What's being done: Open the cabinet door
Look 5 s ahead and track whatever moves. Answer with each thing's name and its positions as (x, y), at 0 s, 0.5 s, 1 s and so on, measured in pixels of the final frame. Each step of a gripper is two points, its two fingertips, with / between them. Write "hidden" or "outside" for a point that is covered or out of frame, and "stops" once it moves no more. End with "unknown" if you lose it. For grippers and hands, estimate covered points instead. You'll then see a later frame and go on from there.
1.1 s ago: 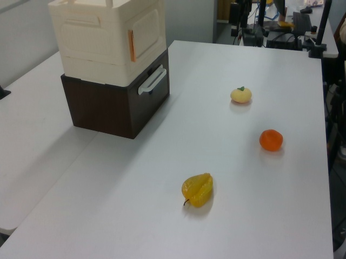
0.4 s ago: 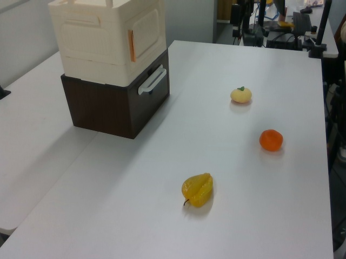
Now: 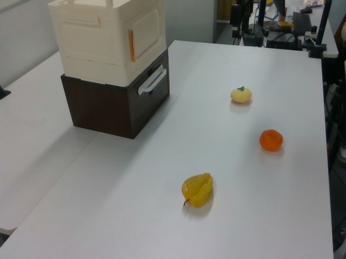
gripper: (245, 30)/(236, 38) (216, 28)/(208, 35) (184, 30)/(176, 40) (158, 34)/(147, 44) (143, 38)/(135, 46) (138, 36)/(132, 42) (137, 37)/(132, 43) (135, 40)/(132, 43) (134, 42)/(132, 43) (140, 42)/(138, 44) (150, 44)/(146, 48)

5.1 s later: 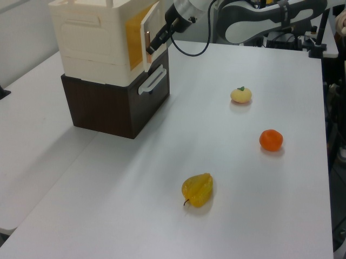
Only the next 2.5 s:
cream cabinet door with orange handle: (152, 35) (157, 35) (159, 35) (164, 34) (178, 32) (192, 27)
gripper: (155, 45)/(149, 51) (177, 35)/(165, 45) (171, 4)/(157, 10) (147, 17)/(135, 23) (168, 22)/(155, 30) (201, 29)/(187, 40)

